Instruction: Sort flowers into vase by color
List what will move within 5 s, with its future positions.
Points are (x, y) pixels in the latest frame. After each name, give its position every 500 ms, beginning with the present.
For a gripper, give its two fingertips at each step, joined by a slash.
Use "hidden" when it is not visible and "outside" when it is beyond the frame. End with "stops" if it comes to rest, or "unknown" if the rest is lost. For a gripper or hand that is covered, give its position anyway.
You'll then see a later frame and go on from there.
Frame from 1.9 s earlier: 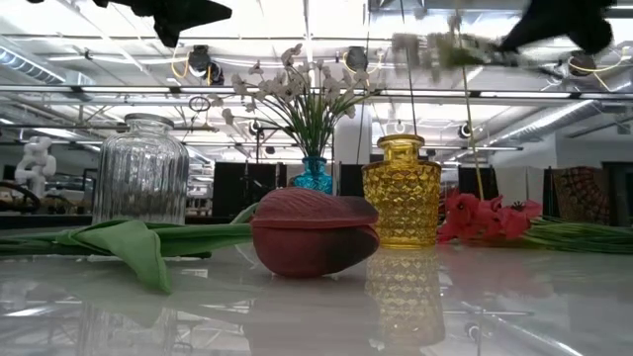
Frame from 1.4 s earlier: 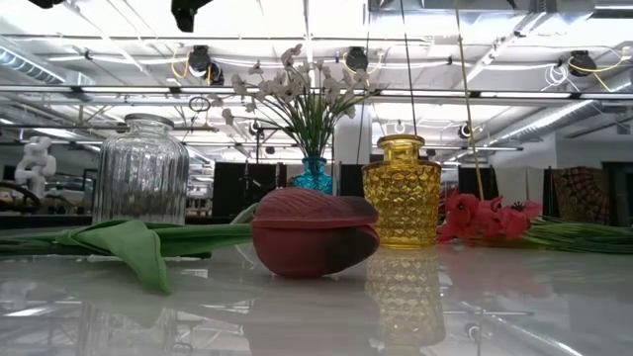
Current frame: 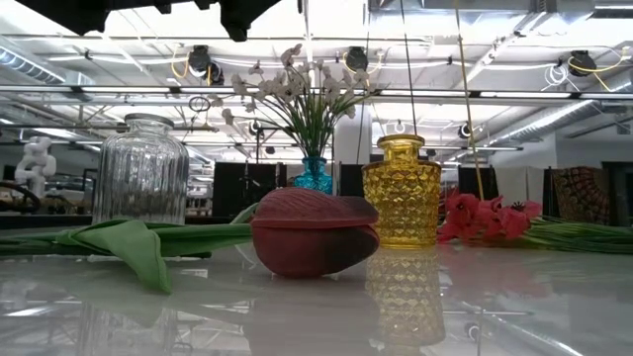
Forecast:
white flower bunch: (300, 6) (285, 8) (270, 9) (255, 17) (248, 28) (251, 38) (284, 31) (341, 24) (363, 30) (358, 42) (357, 50)
robot's left gripper: outside outside outside outside (276, 4)/(275, 1) (276, 7)/(275, 4) (273, 27)/(272, 7) (225, 62)/(219, 39) (209, 97)/(210, 88) stops
robot's right gripper: outside outside outside outside outside outside outside outside (366, 26)/(366, 26) (352, 63)/(353, 63) (349, 72)/(350, 72)

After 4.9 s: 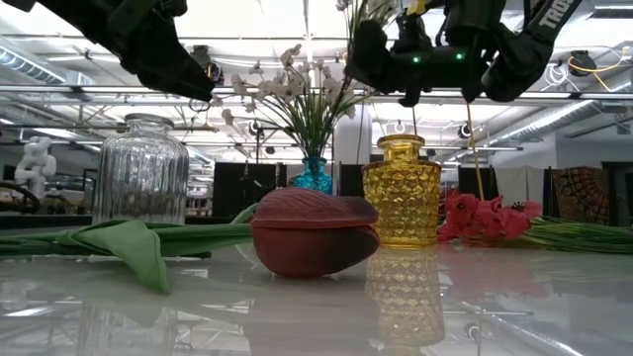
white flower bunch: (357, 49) (356, 53) (352, 59) (350, 67) (349, 74) (350, 79) (353, 83) (356, 87) (354, 91) (353, 96) (351, 99)
robot's right gripper: (350, 71)/(350, 72) (350, 74)/(350, 74) (347, 83)/(347, 83) (346, 94)/(346, 94) (344, 100)/(344, 100) (342, 101)/(342, 102) (339, 110)/(344, 113) (347, 104)/(355, 109) (353, 117)/(363, 122) (369, 108)/(380, 114) (422, 98)/(432, 101)

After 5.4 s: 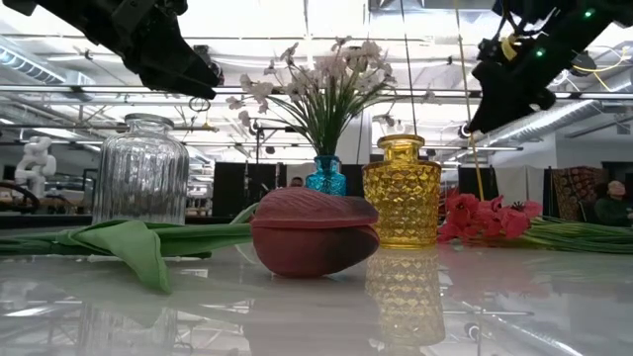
robot's left gripper: (215, 95)/(217, 83) (210, 102)/(212, 92) (194, 152)/(203, 145) (200, 183)/(215, 179) (205, 190)/(220, 186) (210, 190)/(223, 182) stops
robot's right gripper: (469, 130)/(480, 131) (481, 156)/(493, 157) (478, 170)/(489, 171) (479, 173)/(489, 176) (482, 189)/(494, 190) (472, 202)/(480, 200) (467, 208)/(474, 208) (449, 215)/(464, 218) (445, 217)/(460, 218) (452, 209)/(468, 212) (425, 216)/(440, 221)

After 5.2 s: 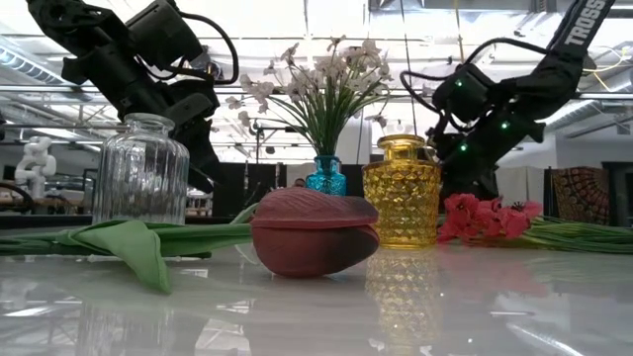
red flower bunch: hidden hidden hidden hidden hidden hidden (434, 121) (427, 65) (419, 32) (452, 30) (474, 18)
dark red tulip with leaves: hidden hidden hidden hidden hidden hidden (441, 134) (439, 95) (452, 109) (513, 205) (539, 221)
robot's left gripper: (210, 189)/(223, 182) (210, 189)/(223, 182) (215, 186)/(227, 178) (215, 186)/(227, 178) (215, 186)/(226, 179) (215, 186)/(227, 178) (218, 183)/(230, 175) (219, 183)/(230, 175) (225, 178)/(237, 168) (226, 177)/(237, 167) (270, 110)/(270, 80)
robot's right gripper: (407, 205)/(421, 210) (455, 202)/(466, 201) (468, 223)/(477, 220) (476, 238)/(483, 235) (486, 232)/(486, 232) (484, 180)/(484, 180) (474, 136)/(474, 136) (469, 90)/(469, 90) (458, 51)/(458, 51) (456, 34)/(456, 34) outside

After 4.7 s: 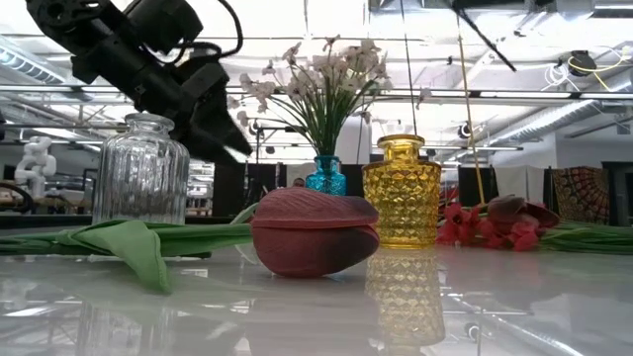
red flower bunch: (475, 28) (474, 12) hidden hidden hidden hidden (298, 7) (316, 13) (319, 15) (349, 19) (384, 37)
robot's left gripper: (238, 165)/(249, 151) (289, 30)/outside outside outside outside outside outside outside outside (324, 22)/outside (296, 15)/outside
robot's right gripper: (456, 7)/(456, 7) outside outside outside outside outside outside outside outside outside outside

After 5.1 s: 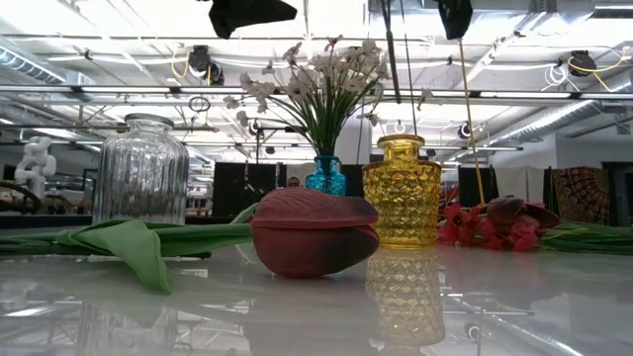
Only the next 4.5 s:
red flower bunch: (391, 42) (378, 49) (373, 54) (352, 66) (341, 68) (339, 66) (345, 67) (351, 66) (353, 58) (356, 54)
robot's left gripper: (295, 14)/outside (295, 16)/outside (293, 19)/outside (293, 20)/outside (292, 24)/outside (300, 37)/(305, 8) (319, 42)/(328, 14) (322, 35)/(328, 15) outside (337, 8)/outside
robot's right gripper: outside (372, 21)/(372, 21) (369, 38)/(369, 38) (365, 65)/(366, 68) (366, 69)/(371, 80) (367, 59)/(370, 74) (359, 46)/(362, 56) (352, 48)/(356, 59) (357, 46)/(357, 47) (364, 49)/(364, 49)

